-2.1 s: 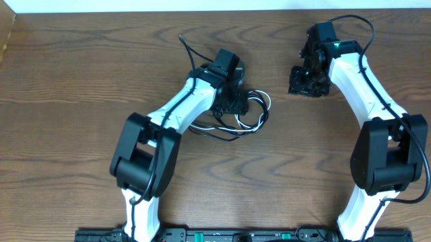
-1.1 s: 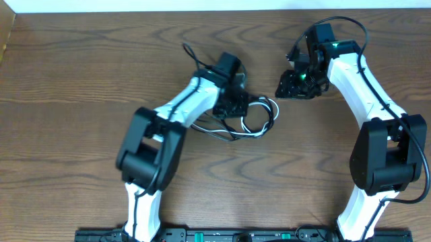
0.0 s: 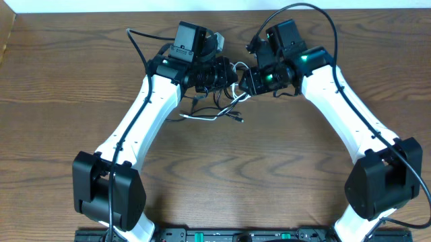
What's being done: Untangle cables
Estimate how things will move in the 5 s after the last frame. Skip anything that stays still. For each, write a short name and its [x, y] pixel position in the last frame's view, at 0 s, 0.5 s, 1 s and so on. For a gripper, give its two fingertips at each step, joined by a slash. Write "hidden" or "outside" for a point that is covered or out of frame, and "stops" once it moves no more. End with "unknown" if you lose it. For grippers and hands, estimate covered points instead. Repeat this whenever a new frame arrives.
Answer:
white cable: [228, 96] [229, 99] [221, 108] [235, 96] [223, 99] [233, 95] [234, 100] [235, 104] [253, 106] [260, 121] [267, 114]
black cable bundle: [218, 101] [217, 105] [216, 105] [227, 103] [213, 103] [217, 108] [217, 114] [215, 114] [233, 120] [239, 121] [241, 120]
robot's left gripper: [236, 78]/[237, 78] [237, 78]/[238, 77] [235, 76]/[236, 76] [222, 81]/[223, 81] [226, 75]/[227, 74] [247, 76]/[247, 75] [247, 73]/[247, 72] [249, 60]/[250, 59] [229, 4]/[229, 4] [207, 5]/[207, 4] [216, 44]/[217, 44]
robot's right gripper: [241, 85]/[252, 83] [241, 86]/[249, 81] [234, 101]/[236, 101] [264, 82]/[264, 82] [269, 86]/[276, 83] [253, 89]/[258, 88] [241, 96]/[247, 94] [236, 107]/[241, 106] [255, 110]/[264, 110] [258, 110]/[274, 110] [285, 127]/[318, 124]

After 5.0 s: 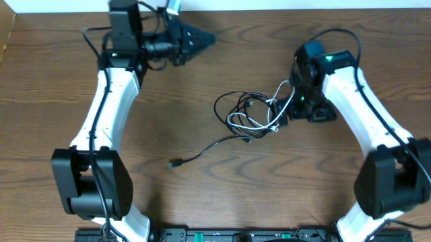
white cable: [267, 114] [268, 114] [267, 117] [267, 117] [269, 115] [279, 106] [261, 115] [263, 115] [260, 110] [253, 97] [289, 87]
black cable bundle: [241, 120] [241, 120] [241, 120] [241, 120] [241, 119] [242, 116] [258, 120] [259, 120] [253, 118] [240, 112] [240, 115]
robot's left gripper: [215, 41]/[215, 40] [222, 74]/[223, 74] [217, 80]/[218, 79] [220, 82]/[221, 82] [220, 82]/[221, 82] [215, 81]/[216, 81] [213, 81]/[214, 81] [178, 77]/[190, 73] [167, 78]/[178, 72] [185, 80]/[197, 77] [195, 83]/[211, 80]
robot's right gripper: [282, 125]/[315, 122] [296, 138]/[329, 132] [283, 109]/[309, 107] [285, 116]/[296, 116] [290, 118]/[290, 118] [298, 65]/[298, 65] [309, 31]/[309, 31] [275, 85]/[301, 86] [259, 118]/[261, 117] [266, 64]/[266, 64] [302, 36]/[302, 36]

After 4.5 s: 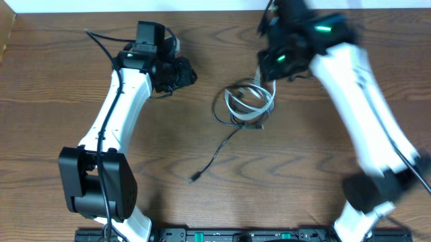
white cable: [253, 97] [289, 87] [326, 76] [339, 69] [338, 66] [335, 69] [328, 93] [329, 90] [329, 90] [330, 88] [328, 72]
black cable bundle: [240, 112] [240, 115] [241, 119] [244, 122] [248, 124] [252, 127] [251, 130] stops
robot's left gripper: [185, 80]/[197, 77] [195, 83]/[211, 80] [203, 87]/[219, 84] [230, 109]/[245, 107] [241, 115]/[248, 115] [236, 121]/[241, 120] [239, 105]/[253, 106] [260, 125]/[275, 121] [263, 132]/[280, 132] [269, 143]/[280, 155] [271, 148]/[271, 149]
robot's right gripper: [266, 64]/[266, 64] [302, 36]/[302, 36] outside outside outside outside outside outside outside outside outside

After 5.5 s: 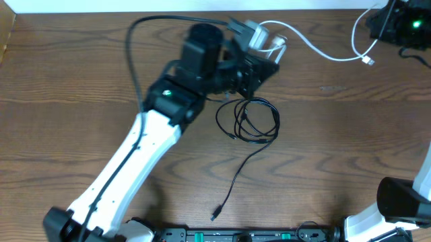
white cable: [323, 42] [301, 57] [280, 69] [277, 68] [271, 66] [307, 55] [370, 39] hidden hidden [396, 44] [396, 44]
robot's left gripper: [275, 65]/[276, 65] [265, 58]/[266, 58] [274, 49]/[275, 48] [277, 46]/[278, 45] [278, 46]/[278, 45] [250, 59]/[261, 44] [219, 75]/[236, 68] [217, 79]/[235, 73] [225, 84]/[243, 79] [229, 85]/[247, 81] [232, 102]/[251, 101]
robot's right gripper: [365, 23]/[365, 23] [314, 50]/[314, 50] [284, 69]/[284, 69] [280, 70]/[281, 66] [259, 63]/[259, 63] [302, 46]/[302, 46] [402, 3]/[402, 3] outside [423, 32]/outside [411, 22]/outside [354, 29]/[374, 36]

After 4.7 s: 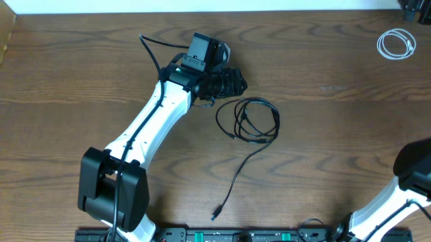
black cable bundle: [251, 128] [251, 128] [251, 128] [251, 128] [253, 129] [254, 113] [251, 96] [239, 86] [232, 84] [236, 67] [238, 57]
robot's left gripper: [228, 89]/[246, 86] [235, 109]/[250, 109] [246, 123]/[252, 122] [249, 126]/[256, 124] [250, 119]/[251, 119] [249, 69]/[250, 69] [242, 58]/[243, 57] [237, 53]/[237, 52] [232, 49]/[233, 48] [224, 22]/[224, 21] [180, 7]/[181, 6]
robot's right gripper: outside [336, 40]/[358, 45] [336, 43]/[361, 48] [337, 42]/[363, 47] [336, 39]/[364, 44] [317, 37]/[340, 40] [291, 44]/[308, 45] [251, 71]/[262, 63] [252, 82]/[262, 73] [263, 66]/[263, 66] [362, 83]/[362, 83]

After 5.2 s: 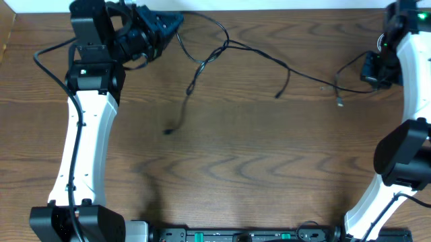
black cable bundle: [246, 65] [233, 93] [212, 99] [219, 93] [223, 98] [226, 103] [228, 106] [225, 93] [196, 96] [211, 102] [220, 104]
robot's left gripper: [180, 20]/[180, 19] [175, 68]/[176, 67] [172, 63]/[173, 63] [217, 48]/[217, 48] [236, 57]/[237, 57] [236, 55]/[237, 55] [236, 55]/[237, 54] [176, 66]/[177, 65] [127, 74]/[128, 74] [173, 69]/[174, 69] [196, 75]/[197, 75]
robot's right gripper: [377, 87]/[377, 87] [359, 83]/[359, 83] [315, 80]/[333, 82] [265, 61]/[279, 56] [249, 69]/[261, 66] [242, 64]/[253, 66] [230, 77]/[232, 80] [280, 92]/[280, 92] [376, 81]/[376, 81] [264, 70]/[279, 62] [227, 107]/[237, 98]

